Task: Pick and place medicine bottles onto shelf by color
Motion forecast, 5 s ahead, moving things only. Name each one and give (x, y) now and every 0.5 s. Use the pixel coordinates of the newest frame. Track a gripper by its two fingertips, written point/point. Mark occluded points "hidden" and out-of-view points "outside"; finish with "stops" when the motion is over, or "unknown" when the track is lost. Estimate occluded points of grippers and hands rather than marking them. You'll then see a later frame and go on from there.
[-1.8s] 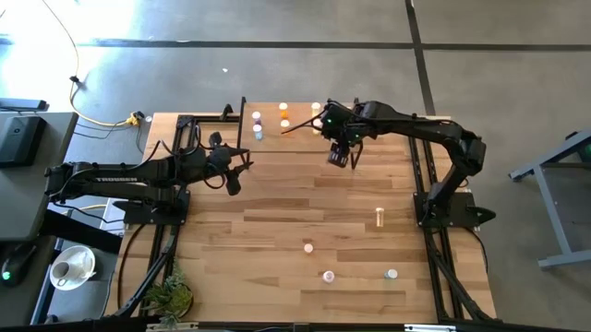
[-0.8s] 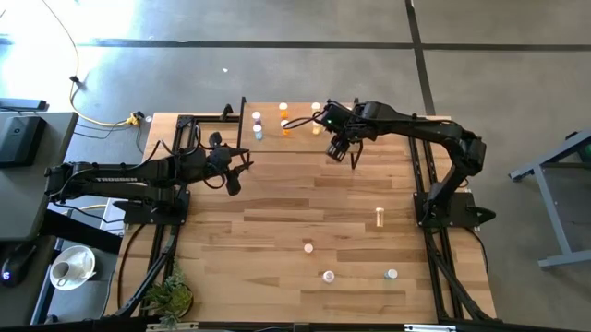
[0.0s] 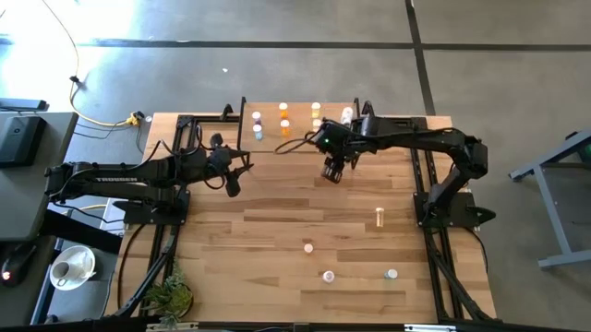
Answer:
orange medicine bottle: (308, 249) (308, 249) (308, 249) hidden (308, 249) hidden hidden hidden hidden hidden (280, 193)
robot's right gripper: (328, 162)/(332, 154) (318, 193)/(316, 184) (316, 228)/(312, 219) (310, 253)/(305, 244) (307, 255)/(302, 246) (309, 254)/(304, 245) (310, 253)/(306, 243) (309, 252)/(305, 243) (307, 252)/(304, 244) (301, 248)/(299, 242) (279, 206)/(279, 200)

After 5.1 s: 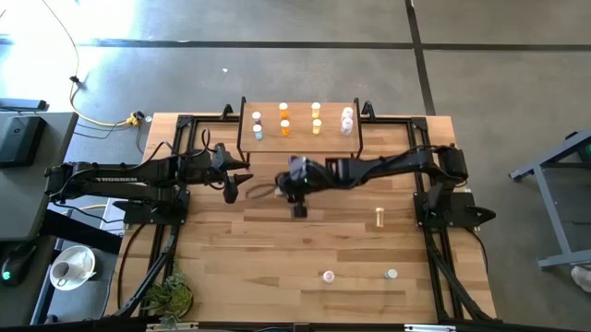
orange medicine bottle: (280, 193) (283, 152) (285, 133) (285, 140) stops
robot's left gripper: (250, 166)/(253, 175) (249, 167)/(252, 177) (249, 167)/(252, 177) (249, 167)/(252, 177) (249, 167)/(252, 177) (249, 168)/(252, 177) (247, 169)/(250, 178) (247, 169)/(250, 178) (249, 171)/(251, 180) (250, 174)/(253, 184) (251, 179)/(253, 188)
robot's right gripper: (278, 196)/(278, 190) (278, 148)/(279, 142) (284, 136)/(286, 131) (284, 141)/(285, 136) (282, 142)/(285, 134) (286, 139)/(289, 130) (299, 163)/(300, 154) (315, 196)/(315, 186) (337, 206)/(339, 197) (365, 224)/(370, 216) (385, 253)/(390, 245)

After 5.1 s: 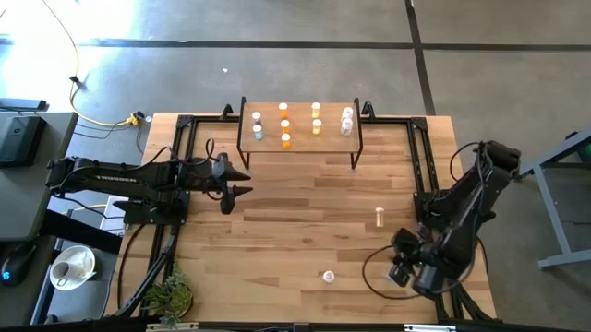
robot's right gripper: (389, 257)/(394, 249) (397, 277)/(401, 269) (397, 290)/(402, 283) (395, 296)/(400, 289) (394, 294)/(399, 288) (395, 289)/(400, 282) (391, 281)/(396, 274) (387, 279)/(391, 272) stops

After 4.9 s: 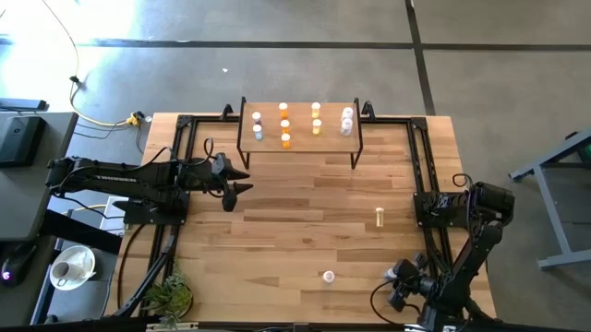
light blue medicine bottle: (391, 275) (375, 266) (365, 260) hidden hidden hidden hidden hidden hidden hidden hidden
robot's left gripper: (250, 177)/(253, 186) (250, 177)/(253, 186) (251, 177)/(253, 186) (253, 180)/(254, 190) (258, 183)/(256, 194) (259, 182)/(257, 196) (274, 176)/(273, 192) (281, 170)/(282, 185) (285, 170)/(285, 185) (289, 172)/(289, 187) (290, 175)/(289, 186)
robot's right gripper: (387, 277)/(390, 272) (372, 277)/(375, 273) (356, 253)/(359, 249) (328, 229)/(331, 224) (301, 214)/(303, 209) (286, 196)/(288, 191) (284, 184)/(285, 179) stops

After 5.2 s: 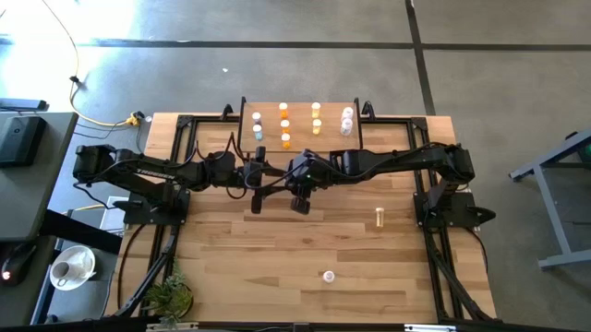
light blue medicine bottle: hidden hidden hidden hidden (287, 177) (268, 164) (258, 150) (257, 143) (257, 138) (260, 140) (263, 139)
robot's left gripper: (290, 176)/(289, 187) (290, 178)/(289, 188) (289, 180)/(289, 187) (289, 181)/(289, 188) (289, 176)/(289, 182) (271, 159)/(273, 166) (257, 145)/(260, 150) (257, 138)/(261, 142) (256, 135)/(260, 139) (258, 138)/(262, 142) (262, 130)/(267, 134)
robot's right gripper: (286, 188)/(287, 183) (285, 189)/(286, 184) (285, 189)/(286, 184) (285, 192)/(287, 181) (294, 190)/(296, 179) (298, 187)/(300, 175) stops

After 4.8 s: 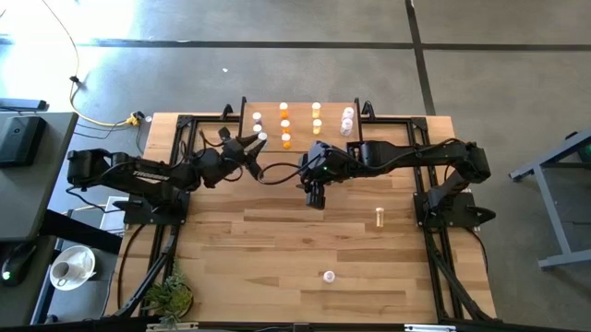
robot's left gripper: (262, 135)/(266, 139) (262, 135)/(266, 138) (256, 135)/(260, 138) (257, 136)/(261, 139) (256, 136)/(261, 140) (253, 134)/(261, 140) (255, 136)/(262, 142) (252, 134)/(259, 140) (247, 139)/(253, 147) (254, 175)/(256, 185) (254, 189)/(255, 199)
robot's right gripper: (297, 185)/(299, 173) (298, 186)/(300, 174) (298, 186)/(300, 174) (298, 186)/(300, 174) (298, 186)/(300, 174) (298, 186)/(300, 174) (298, 186)/(300, 174) (298, 186)/(300, 174) (308, 196)/(309, 184) (323, 217)/(322, 205) (331, 248)/(328, 236)

